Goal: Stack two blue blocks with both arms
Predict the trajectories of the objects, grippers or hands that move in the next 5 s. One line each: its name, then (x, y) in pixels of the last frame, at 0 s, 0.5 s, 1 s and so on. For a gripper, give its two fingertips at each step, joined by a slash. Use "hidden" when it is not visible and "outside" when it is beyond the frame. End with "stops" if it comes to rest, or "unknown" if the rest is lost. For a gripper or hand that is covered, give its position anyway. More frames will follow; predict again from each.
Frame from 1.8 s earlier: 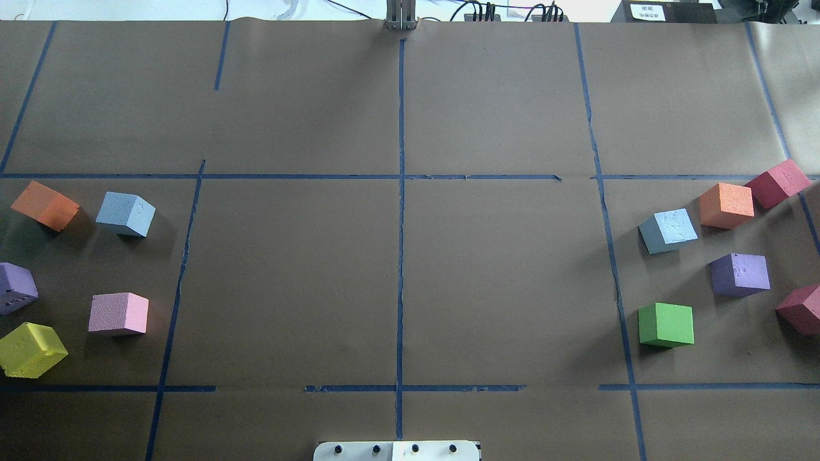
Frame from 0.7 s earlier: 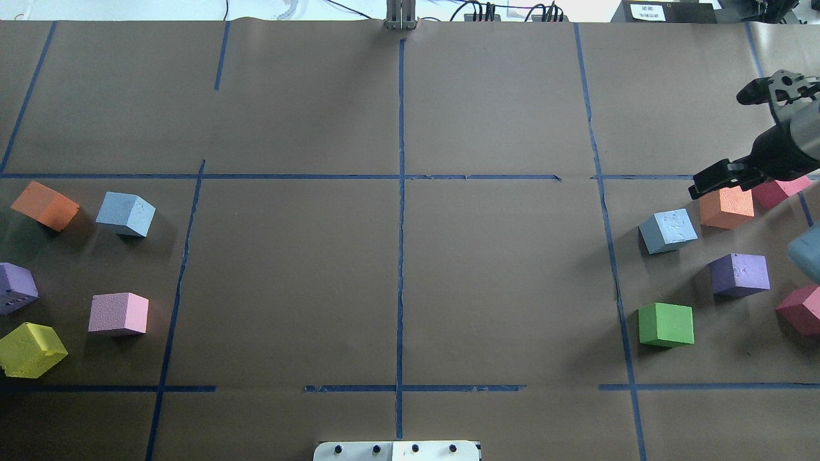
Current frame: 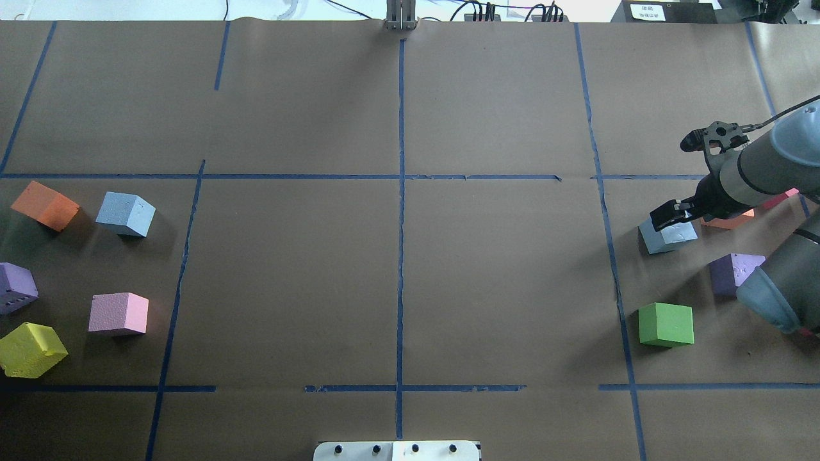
light blue block: (668, 230) (626, 219) (585, 207) (523, 197) (432, 199) (409, 213) (398, 215) stops
robot's left gripper: outside outside outside outside outside outside outside outside outside (7, 171)/(53, 180) (64, 190)/(109, 199)
robot's right gripper: (653, 226)/(698, 218) (644, 241)/(686, 232) (626, 231)/(654, 225) (504, 201)/(534, 200) (408, 204)/(438, 204) (394, 220)/(424, 220) (367, 214)/(413, 218) (387, 169)/(435, 174) (535, 121)/(581, 117) (752, 137)/(794, 120) outside

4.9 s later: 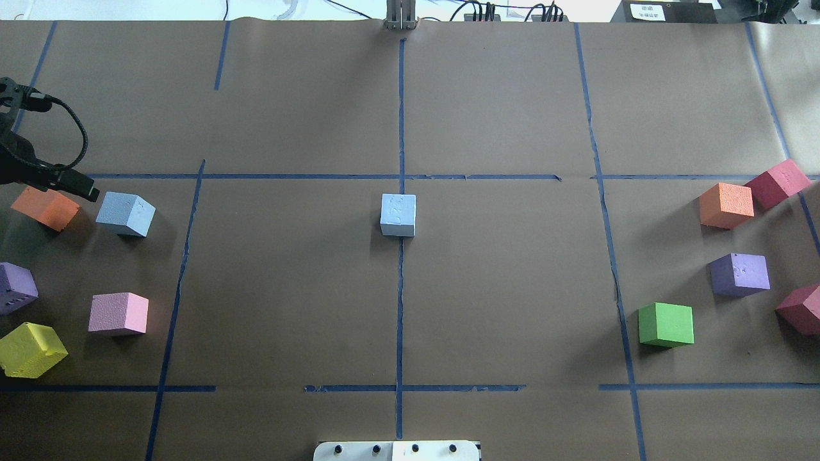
light blue block: (126, 214) (128, 214) (131, 214) (187, 206) (295, 190) (376, 182) (387, 190) (397, 199) stops
robot's left gripper: (50, 187)/(95, 196) (100, 201)/(143, 209) (112, 218)/(153, 225) (144, 208)/(170, 213) (264, 175)/(292, 177) (382, 189)/(411, 190) (388, 206)/(417, 207) (383, 208)/(412, 210) (378, 206)/(420, 208) (325, 175)/(376, 179) (110, 119)/(158, 132)

